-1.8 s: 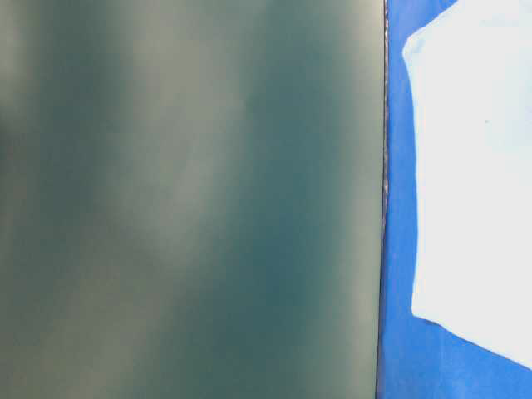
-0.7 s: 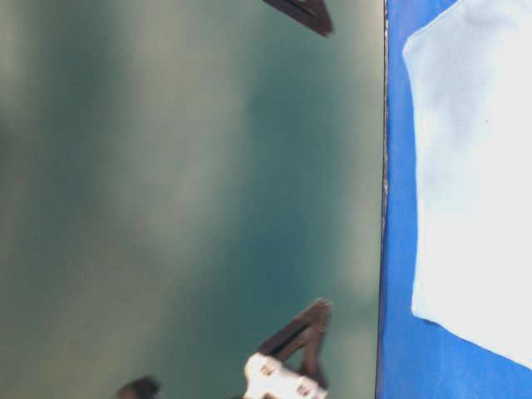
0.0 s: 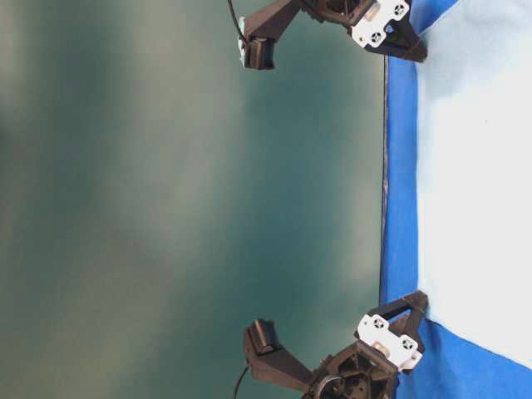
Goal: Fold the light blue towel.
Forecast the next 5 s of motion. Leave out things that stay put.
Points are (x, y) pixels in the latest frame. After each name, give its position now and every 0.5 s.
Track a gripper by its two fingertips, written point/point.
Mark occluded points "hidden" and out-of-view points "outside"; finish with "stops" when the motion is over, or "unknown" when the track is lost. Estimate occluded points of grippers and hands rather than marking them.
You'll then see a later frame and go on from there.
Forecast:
light blue towel: (479, 176) (478, 176) (465, 180) (456, 180) (468, 179) (489, 182) (498, 183) (499, 183) (499, 183) (498, 182) (489, 180)
robot's left gripper: (403, 315)/(420, 287) (419, 297)/(424, 293) (356, 295)/(360, 291) (365, 305)/(370, 303) (405, 328)/(412, 329) (491, 354)/(501, 359) (480, 342)/(530, 365) (423, 343)/(461, 362) (405, 311)/(437, 312) (456, 313)/(488, 313) (481, 323)/(489, 324)
robot's right gripper: (420, 67)/(399, 47) (419, 55)/(411, 48) (373, 64)/(367, 57) (363, 59)/(357, 53) (409, 11)/(402, 9) outside outside outside (424, 4)/outside (486, 19)/(456, 11) (483, 8)/(471, 6)

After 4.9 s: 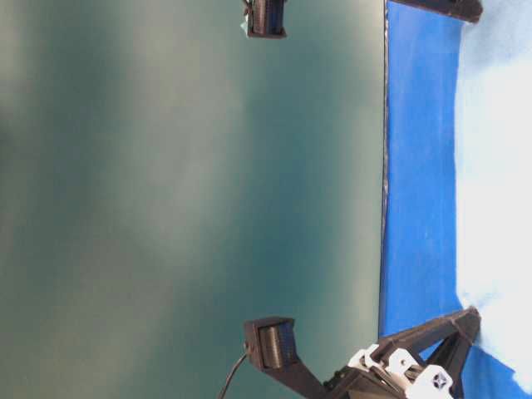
light blue towel: (497, 181) (461, 178) (418, 174) (363, 169) (371, 161) (387, 124) (372, 45) (379, 12) (453, 52) (466, 110) (473, 154)
robot's left gripper: (479, 321)/(487, 322) (473, 328)/(481, 329) (320, 316)/(324, 316) (282, 317)/(286, 318) (264, 240)/(268, 243) (265, 85)/(269, 83) outside outside (398, 35)/(404, 29) (432, 129)/(437, 126) (446, 139)/(491, 126)
robot's right gripper: (480, 12)/(468, 10) (469, 7)/(458, 5) outside outside (278, 67)/(273, 60) (263, 140)/(258, 132) (270, 85)/(265, 77) (287, 48)/(281, 41) (334, 151)/(327, 143) (333, 184)/(325, 177) (352, 190)/(325, 170)

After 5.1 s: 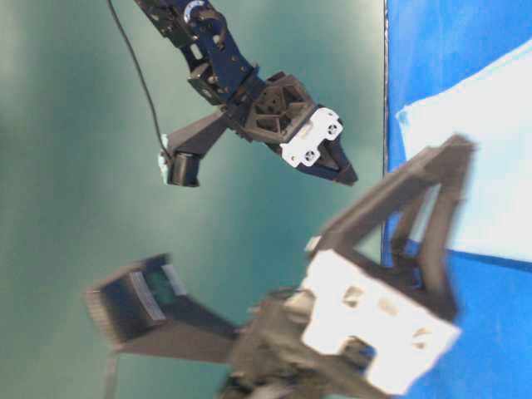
light blue towel: (474, 165) (474, 165) (474, 165) (474, 165) (474, 165) (474, 165) (474, 165) (470, 165) (455, 167) (440, 169) (460, 170)
robot's left gripper: (419, 147)/(453, 134) (281, 253)/(285, 256) (245, 360)/(247, 372) (259, 344)/(262, 353) (298, 274)/(306, 256) (379, 247)/(393, 221) (415, 226)/(419, 220) (404, 221)/(408, 217) (375, 219)/(378, 215) (331, 222)/(334, 218) (404, 247)/(411, 246)
robot's right gripper: (351, 191)/(325, 172) (282, 143)/(263, 127) (255, 36)/(248, 37) (276, 36)/(269, 36) (337, 92)/(319, 77) (412, 123)/(390, 106) (417, 118)/(409, 112) (411, 117)/(403, 110) (385, 117)/(378, 109) (344, 107)/(336, 101) (409, 76)/(399, 74)

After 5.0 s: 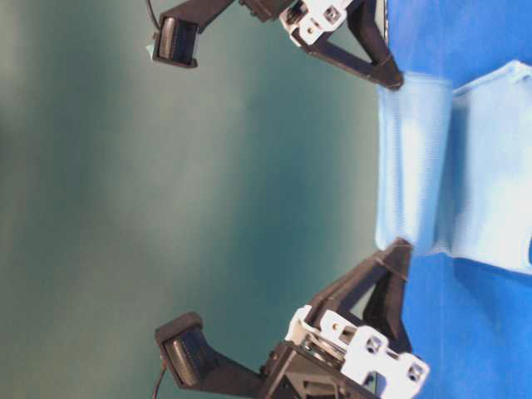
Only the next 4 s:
light blue towel: (459, 170) (478, 171) (486, 173) stops
robot's left gripper: (401, 246)/(408, 246) (490, 252)/(500, 253) (475, 249)/outside (335, 281)/(368, 295) outside outside outside stops
robot's right gripper: (405, 77)/(394, 76) (486, 69)/(472, 70) (518, 64)/(476, 68) (355, 35)/(333, 43) outside outside outside stops

